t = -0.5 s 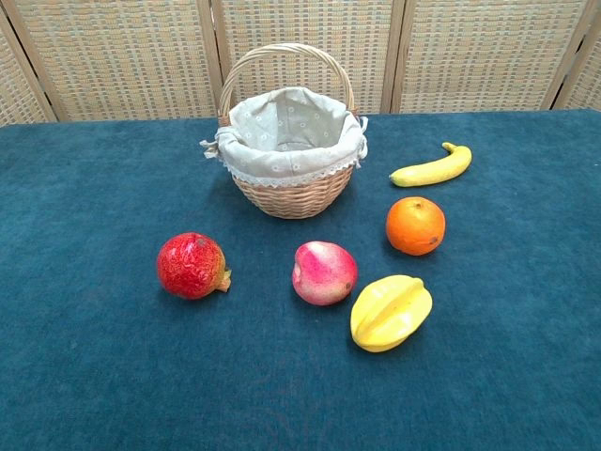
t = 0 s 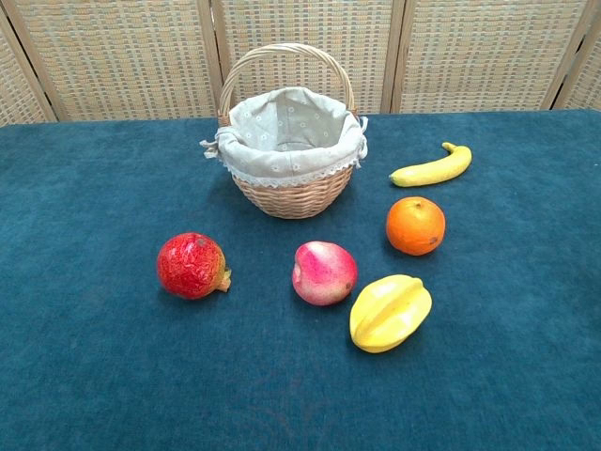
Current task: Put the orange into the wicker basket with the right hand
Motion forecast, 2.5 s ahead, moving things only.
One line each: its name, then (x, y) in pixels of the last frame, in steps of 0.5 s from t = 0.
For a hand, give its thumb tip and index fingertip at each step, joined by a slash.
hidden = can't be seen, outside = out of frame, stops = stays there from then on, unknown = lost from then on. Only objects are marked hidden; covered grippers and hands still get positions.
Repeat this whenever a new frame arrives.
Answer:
orange: (415, 225) (415, 225) (415, 225) (421, 195) (359, 88) (305, 115)
robot hand: outside (484, 252)/(427, 172) (431, 263)/(383, 203) (424, 227)/(390, 179) (356, 121)/(329, 70) (300, 143)/(285, 92)

